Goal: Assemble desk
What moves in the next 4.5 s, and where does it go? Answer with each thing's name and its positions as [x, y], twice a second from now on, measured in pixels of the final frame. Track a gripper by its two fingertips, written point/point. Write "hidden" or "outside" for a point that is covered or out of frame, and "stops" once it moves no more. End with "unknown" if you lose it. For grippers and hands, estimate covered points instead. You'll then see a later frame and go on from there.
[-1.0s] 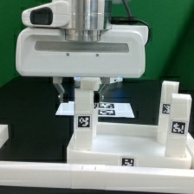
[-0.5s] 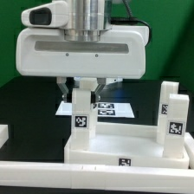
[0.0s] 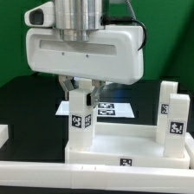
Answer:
white desk leg: [81, 121] [81, 121] [80, 121] [80, 121] [80, 121] [80, 121] [79, 120] [77, 120] [75, 120] [74, 119]
white desk top with legs: [128, 140] [127, 141] [127, 141] [127, 142] [127, 142] [127, 142] [126, 142] [125, 143] [124, 143] [123, 143]
gripper: [74, 101]/[89, 104] [77, 101]/[88, 105] [78, 100]/[81, 105] [72, 98]/[88, 108] [64, 100]/[97, 106] [62, 102]/[101, 103] [63, 102]/[95, 102] [71, 102]/[88, 102] [68, 100]/[85, 102] [67, 98]/[81, 102]

